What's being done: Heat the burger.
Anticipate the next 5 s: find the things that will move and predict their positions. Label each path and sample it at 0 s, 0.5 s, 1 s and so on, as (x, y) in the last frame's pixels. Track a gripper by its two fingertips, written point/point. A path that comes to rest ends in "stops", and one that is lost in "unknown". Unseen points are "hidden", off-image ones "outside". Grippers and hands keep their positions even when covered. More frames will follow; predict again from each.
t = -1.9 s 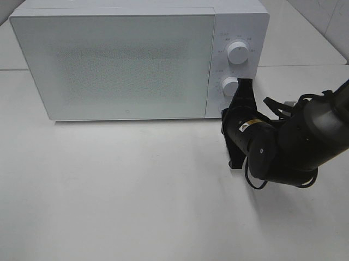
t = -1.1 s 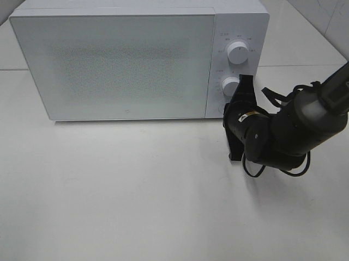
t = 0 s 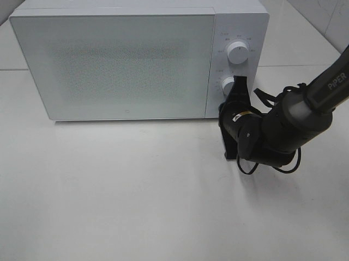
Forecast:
white microwave door: (117, 67) (116, 72) (94, 102) (88, 105) (83, 108) (77, 111) stops
right gripper: (225, 109)/(225, 106) (224, 108)/(224, 104) (224, 108)/(224, 104) (220, 111)/(220, 108) (217, 115)/(216, 112) (214, 119)/(213, 116) (220, 132)/(221, 109) (226, 145)/(229, 103) (230, 152)/(230, 101) (234, 153)/(231, 102) (215, 138)/(210, 91)

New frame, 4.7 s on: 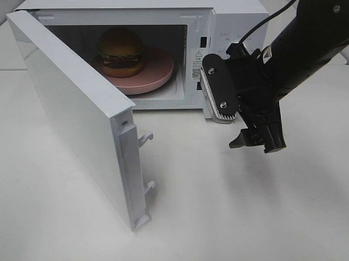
pink plate: (132, 70) (132, 70) (132, 70) (132, 70) (132, 70) (132, 70) (133, 70) (136, 72) (138, 75) (135, 76) (136, 80)
burger: (121, 53) (121, 53) (121, 53) (121, 53) (121, 53) (122, 53) (125, 53) (128, 56) (127, 61) (123, 61) (122, 64)
right gripper: (230, 146)/(225, 96) (205, 133)/(201, 87) (180, 119)/(176, 77) (160, 109)/(157, 70) (151, 105)/(148, 65) (149, 100)/(145, 66) (150, 90)/(146, 73) (154, 85)/(152, 80) (160, 87)/(158, 82) (162, 87)/(160, 82) (167, 91)/(166, 86)

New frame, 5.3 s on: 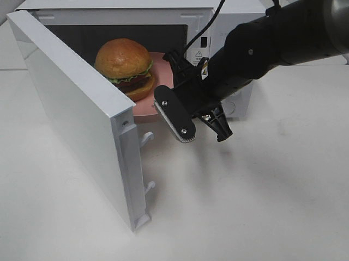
pink plate: (139, 86) (160, 96) (186, 106) (215, 115) (260, 119) (316, 118) (346, 118) hidden hidden hidden hidden
burger: (124, 70) (145, 77) (170, 83) (199, 88) (247, 89) (308, 87) (344, 88) hidden hidden hidden hidden
right gripper: (174, 96)/(172, 91) (198, 106)/(196, 101) (229, 117)/(227, 111) (264, 129)/(262, 122) outside outside outside outside outside outside (347, 183)/(346, 176)

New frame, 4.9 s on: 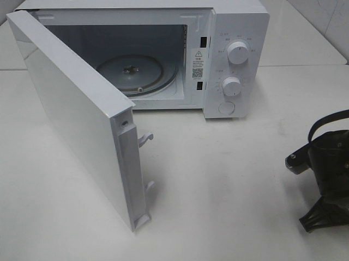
right gripper: (348, 182)/(346, 177) (345, 188)/(346, 170) outside outside outside outside outside outside outside outside outside

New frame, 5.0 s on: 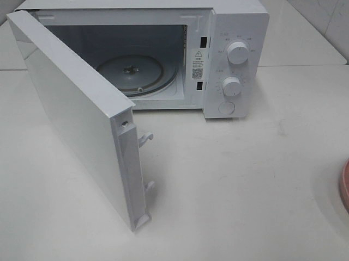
white microwave door: (77, 111) (77, 111) (77, 111) (77, 111) (77, 111) (77, 111) (106, 93) (117, 70) (117, 68) stops
left gripper: outside outside outside outside outside (26, 90)/(29, 92) (76, 84)/(79, 86) (112, 64)/(115, 66) (145, 67)/(148, 68) (159, 67)/(163, 69) (153, 102)/(157, 103)

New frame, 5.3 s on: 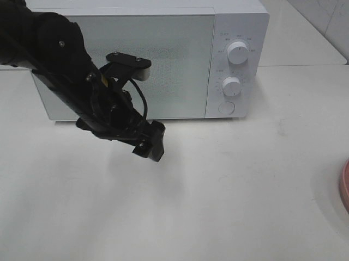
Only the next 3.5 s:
left gripper: (154, 156)/(159, 158) (115, 176)/(120, 176) outside outside outside outside outside outside

